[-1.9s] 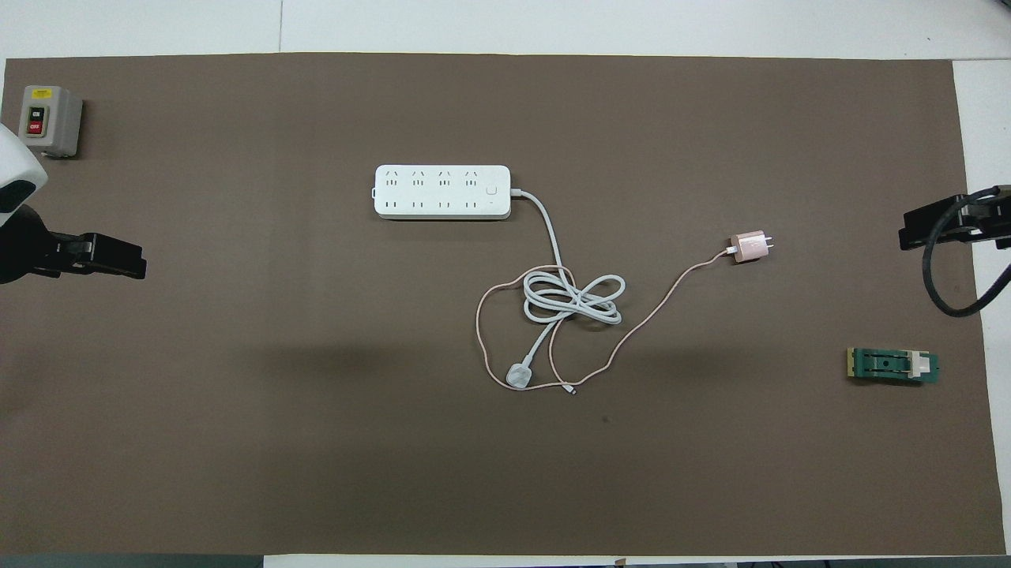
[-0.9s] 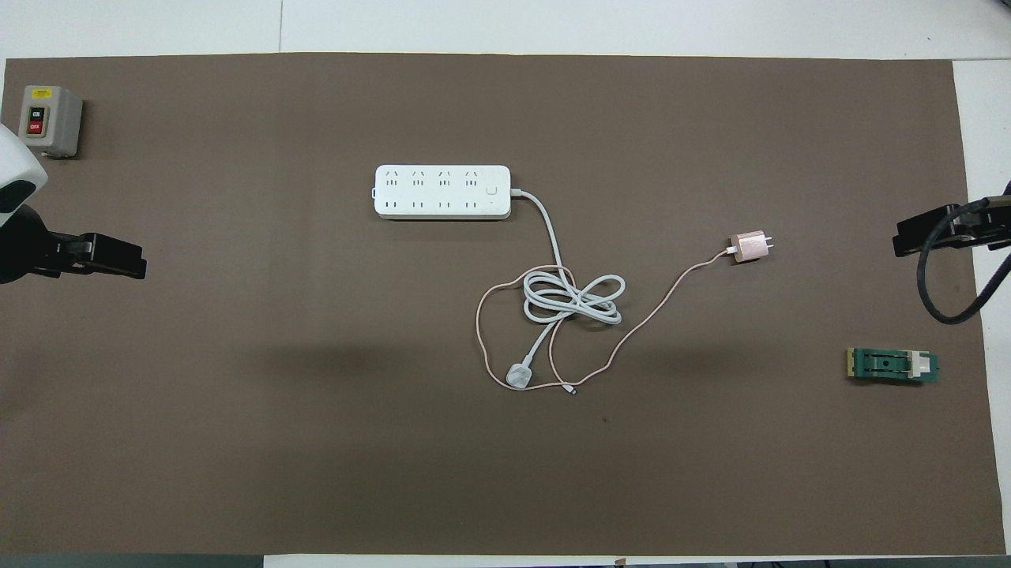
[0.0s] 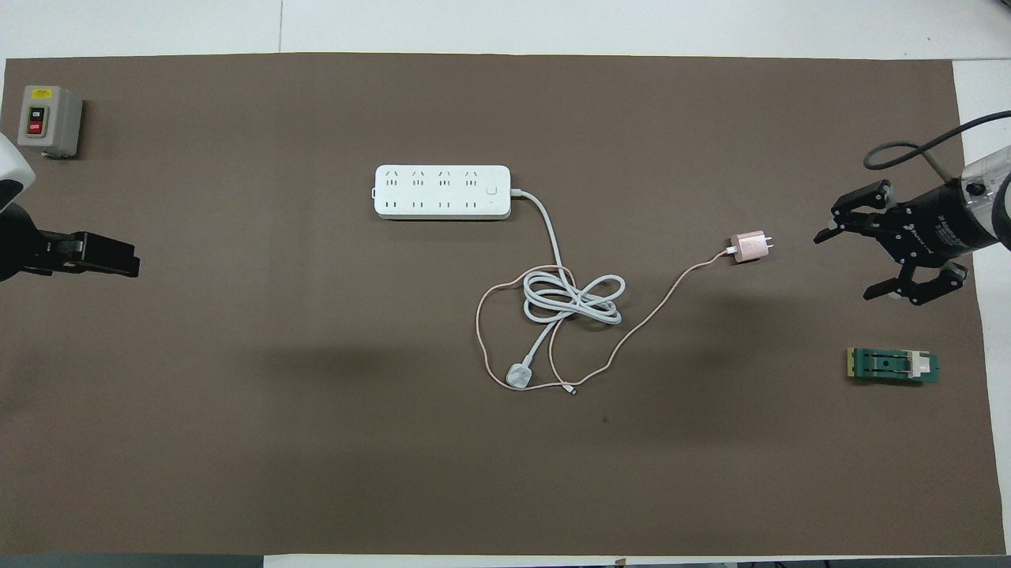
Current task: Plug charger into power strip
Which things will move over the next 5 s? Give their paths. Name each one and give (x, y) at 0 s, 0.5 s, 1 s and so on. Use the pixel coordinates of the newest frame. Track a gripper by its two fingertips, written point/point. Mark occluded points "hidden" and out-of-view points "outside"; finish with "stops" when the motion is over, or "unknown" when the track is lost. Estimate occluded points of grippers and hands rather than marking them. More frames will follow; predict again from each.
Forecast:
pink charger: (750, 246) (750, 246) (750, 246) (750, 246) (750, 246) (750, 243) (744, 239) (702, 217) (600, 196) (502, 194) (462, 190)
robot's left gripper: (129, 266)/(48, 266) (180, 255)/(119, 260) (260, 238)/(235, 256) (319, 216)/(322, 239) (405, 226)/(417, 244) (440, 232)/(449, 250) (438, 227)/(446, 245) (434, 225)/(442, 243) (425, 220)/(434, 239) stops
robot's right gripper: (864, 291)/(818, 240) (815, 288)/(785, 233) (776, 278)/(755, 224) (765, 275)/(746, 223) (762, 276)/(743, 226) (755, 257)/(746, 230) (750, 255)/(742, 228) (708, 231)/(698, 202) (610, 214)/(601, 181) (509, 213)/(504, 179) (471, 207)/(469, 172)

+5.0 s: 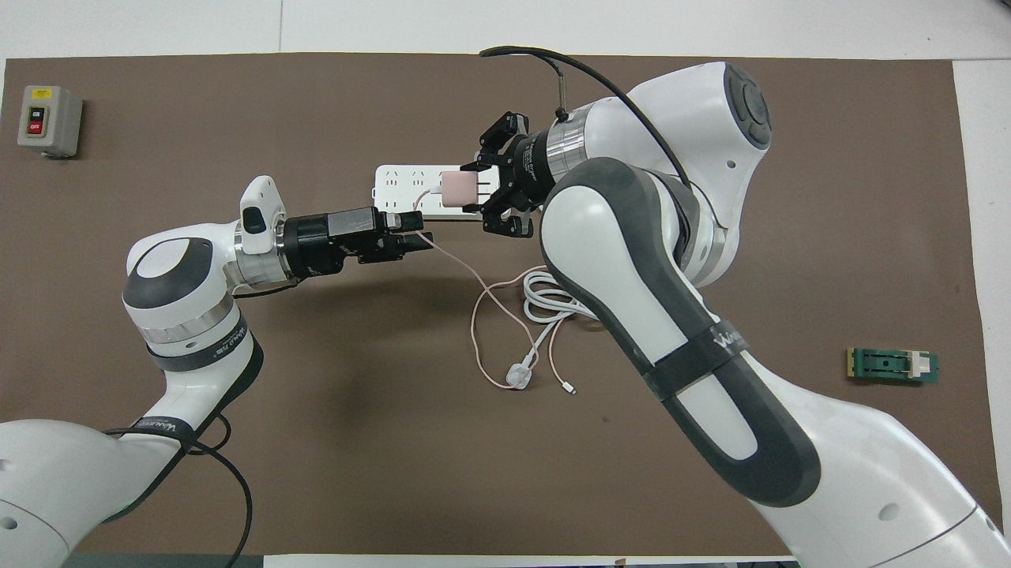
pink charger: (460, 189) (437, 199) (433, 202) (431, 205) (431, 205) (431, 205) (431, 204) (431, 202) (397, 179) (367, 161) (304, 179)
robot's left gripper: (420, 218)/(429, 237) (417, 206)/(428, 226) (413, 197)/(424, 218) (413, 184)/(423, 206) (415, 186)/(424, 208) (420, 193)/(427, 212) (432, 202)/(434, 208) (432, 198)/(433, 204) (398, 176)/(399, 184) (367, 150)/(360, 159) (317, 182)/(301, 187)
robot's right gripper: (469, 207)/(467, 172) (446, 218)/(444, 183) (445, 220)/(442, 185) (441, 224)/(438, 189) (441, 224)/(438, 189) (441, 224)/(439, 188) (442, 225)/(439, 190) (445, 239)/(440, 172) (491, 206)/(490, 134) (580, 184)/(571, 106) (708, 189)/(662, 129)

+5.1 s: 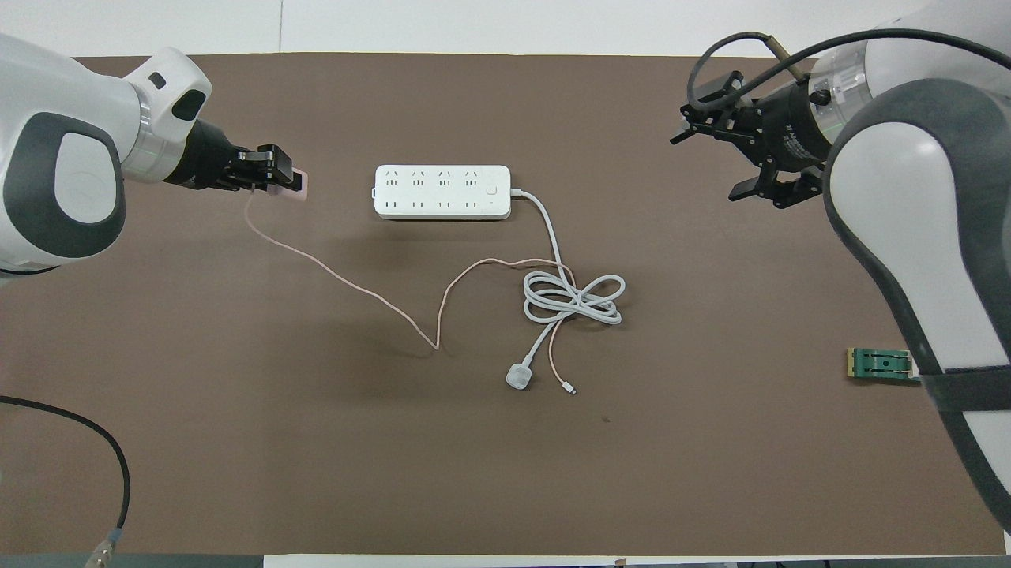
pink charger: (291, 185) (235, 162) (229, 155) (249, 157) (286, 161) (323, 172) (360, 184) (379, 191) stops
robot's left gripper: (296, 181)/(279, 184) (234, 150)/(214, 153) (236, 146)/(217, 156) (238, 141)/(224, 157) (322, 160)/(314, 181) (386, 184)/(386, 204) (366, 180)/(368, 199) (374, 177)/(376, 196) (380, 187)/(382, 205) stops
robot's right gripper: (730, 190)/(677, 138) (865, 180)/(786, 181) (959, 236)/(870, 238) (987, 280)/(896, 280) (989, 270)/(897, 271) (987, 269)/(894, 271) stops

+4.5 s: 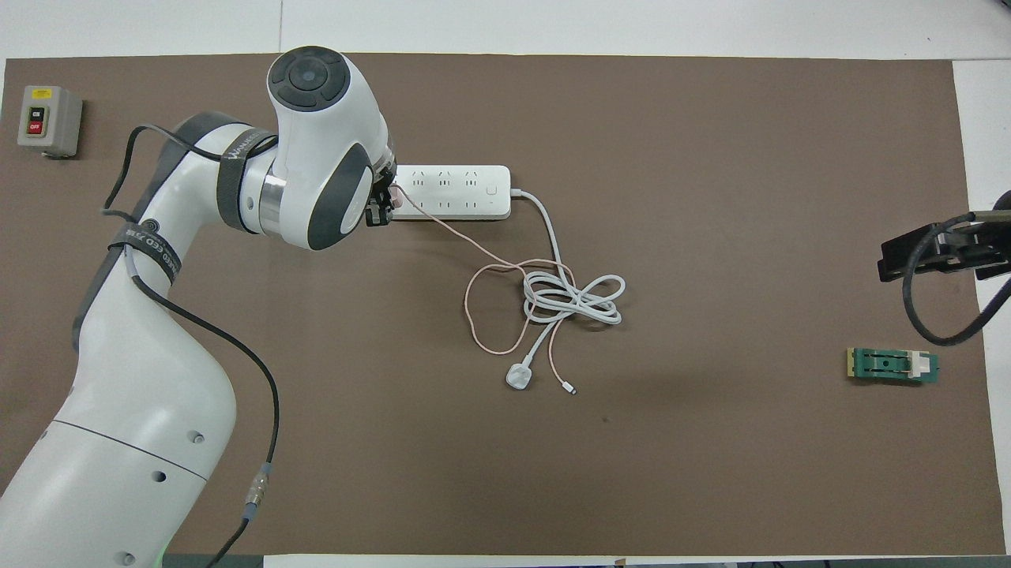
robot's left gripper: (385, 186)/(387, 205) (384, 186)/(385, 205) (379, 185)/(380, 203) (385, 189)/(386, 207) (386, 189)/(387, 208) (387, 191)/(388, 209) (388, 191)/(388, 209) (388, 192)/(388, 210) (393, 188)/(392, 225) (379, 160)/(377, 217) (329, 146)/(313, 209)

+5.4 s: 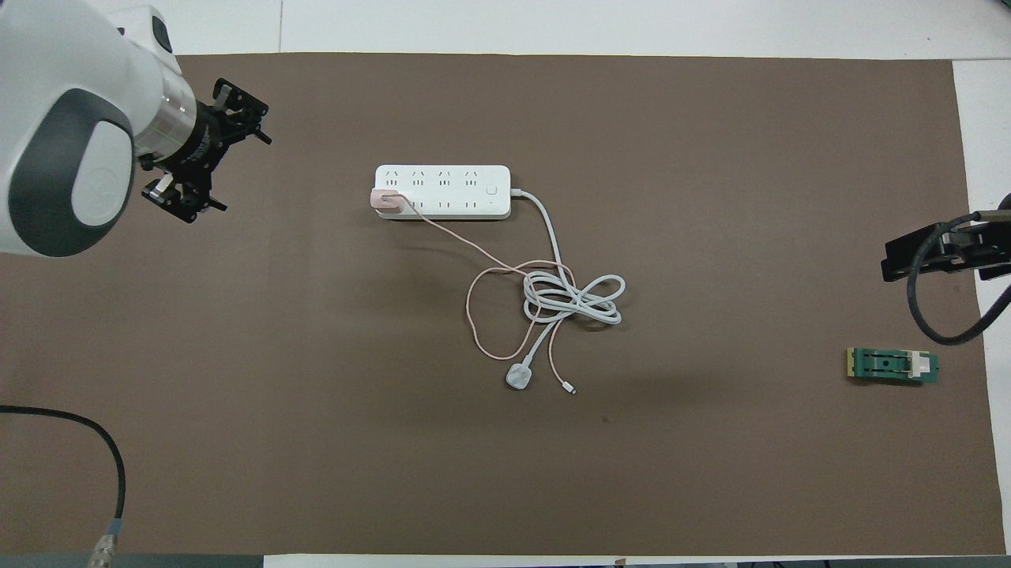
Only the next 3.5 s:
robot's left gripper: (262, 140)/(223, 201) (167, 153)/(99, 195) (82, 199)/outside (85, 226)/outside (120, 230)/(33, 240) (121, 245)/(35, 248) (128, 256)/(43, 259) (130, 257)/(46, 259)

